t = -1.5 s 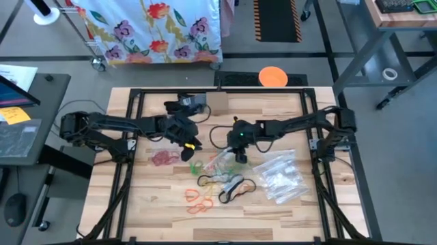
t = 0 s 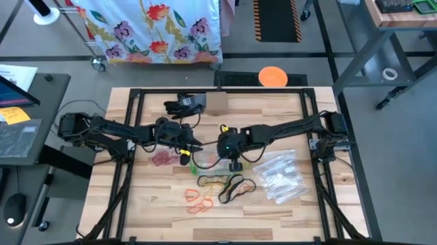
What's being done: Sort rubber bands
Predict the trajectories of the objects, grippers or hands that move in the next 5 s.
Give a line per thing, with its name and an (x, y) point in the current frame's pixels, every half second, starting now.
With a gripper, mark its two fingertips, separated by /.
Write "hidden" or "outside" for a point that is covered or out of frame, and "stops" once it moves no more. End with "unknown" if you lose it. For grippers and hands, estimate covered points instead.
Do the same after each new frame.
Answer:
clear plastic zip bag: (210, 162) (211, 163) (212, 164) (212, 165) (212, 165) (210, 164) (208, 161) (209, 158) (209, 155) (209, 153) (207, 151)
robot's left gripper: (202, 145)/(203, 149) (206, 144)/(206, 148) (208, 151)/(208, 155) (207, 155)/(207, 159) (206, 157)/(206, 161) (206, 158)/(206, 158) (205, 151)/(205, 151) (207, 152)/(207, 152) (206, 150)/(206, 150) (206, 150)/(206, 150) (207, 146)/(207, 146)
robot's right gripper: (224, 154)/(224, 153) (222, 159)/(222, 158) (222, 159)/(222, 159) (221, 159)/(221, 159) (220, 158)/(220, 158) (217, 158)/(217, 157) (213, 155)/(214, 147) (207, 150)/(209, 140) (215, 146)/(219, 135) (214, 140)/(217, 133) (211, 142)/(211, 141)

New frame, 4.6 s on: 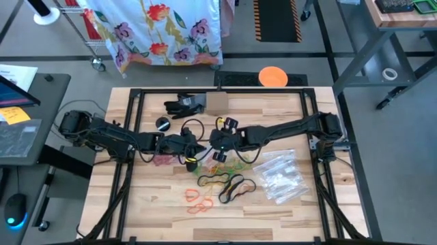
clear plastic zip bag: (209, 153) (207, 150) (208, 150) (217, 144) (220, 142) (220, 142) (219, 143) (220, 142) (221, 141) (218, 131) (216, 127)
robot's left gripper: (206, 150)/(206, 150) (208, 146)/(208, 146) (207, 148)/(207, 150) (200, 136)/(201, 140) (204, 137)/(205, 141) (212, 136)/(214, 140) (212, 137)/(214, 141) (213, 139)/(213, 139) (212, 141)/(212, 141) (208, 128)/(208, 128) (210, 126)/(210, 126)
robot's right gripper: (214, 139)/(216, 135) (212, 143)/(212, 142) (214, 142)/(214, 142) (221, 136)/(221, 136) (219, 136)/(219, 136) (218, 138)/(218, 137) (219, 138)/(219, 138) (218, 139)/(219, 137) (214, 131)/(219, 120) (220, 124)/(227, 113) (222, 130)/(229, 120)

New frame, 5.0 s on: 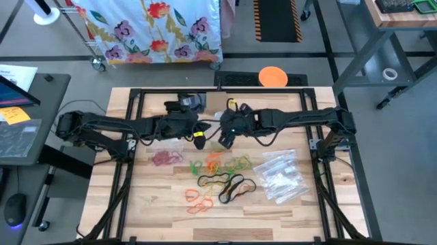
clear plastic zip bag: (216, 127) (219, 118) (218, 120) (215, 114) (215, 110) (219, 106) (219, 107) (210, 106) (216, 109) (223, 116) (228, 133)
robot's left gripper: (210, 126)/(210, 126) (208, 125)/(208, 125) (208, 123)/(208, 123) (206, 119)/(206, 119) (206, 117)/(206, 117) (213, 117)/(213, 117) (212, 114)/(212, 114) (212, 117)/(212, 117) (212, 118)/(213, 121) (214, 140)/(214, 146) (226, 150)/(224, 154)
robot's right gripper: (222, 130)/(229, 120) (212, 124)/(218, 117) (208, 128)/(213, 120) (212, 130)/(216, 122) (208, 122)/(212, 114) (207, 120)/(212, 112) (211, 116)/(214, 112) (217, 111)/(217, 111) (216, 119)/(216, 119) (228, 123)/(228, 123) (229, 142)/(229, 142)

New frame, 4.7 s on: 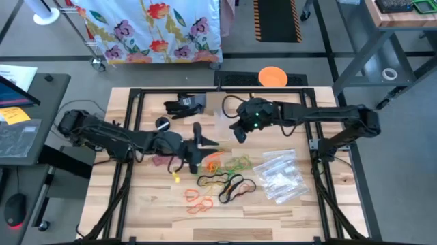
clear plastic zip bag: (226, 119) (229, 141) (229, 150) (230, 151) (229, 150) (231, 151) (231, 150) (230, 152) stops
robot's left gripper: (218, 145)/(218, 150) (229, 147)/(226, 150) (230, 148)/(227, 150) (228, 148)/(225, 150) (229, 151)/(227, 151) (230, 146)/(228, 147) (229, 146)/(227, 147) (229, 150)/(227, 151) (230, 157)/(228, 157) stops
robot's right gripper: (230, 128)/(230, 128) (229, 147)/(229, 147) (231, 150)/(231, 150) (231, 151)/(231, 151) (231, 149)/(231, 149) (232, 151)/(232, 151) (232, 149)/(232, 149) (233, 152)/(233, 152) (236, 159)/(236, 159) (236, 162)/(236, 162) (235, 159)/(235, 159)

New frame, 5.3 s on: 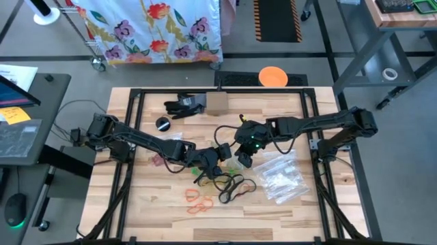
clear plastic zip bag: (229, 154) (230, 157) (230, 161) (229, 157) (227, 155) (236, 154) (236, 154) (228, 157) (210, 162) (212, 164) (214, 166)
robot's left gripper: (230, 153)/(228, 154) (229, 154)/(227, 155) (229, 155)/(229, 155) (227, 156)/(227, 156) (226, 154)/(226, 154) (210, 151)/(210, 151) (205, 150)/(205, 150) (204, 151)/(204, 151) (203, 140)/(203, 140) (213, 147)/(213, 147) (219, 152)/(219, 152)
robot's right gripper: (235, 155)/(235, 155) (236, 158)/(236, 158) (235, 163)/(235, 163) (233, 153)/(233, 152) (232, 153)/(234, 148) (248, 145)/(250, 141) (253, 147)/(255, 145) (239, 151)/(240, 150) (221, 153)/(221, 153) (221, 157)/(221, 157) (223, 158)/(223, 158)

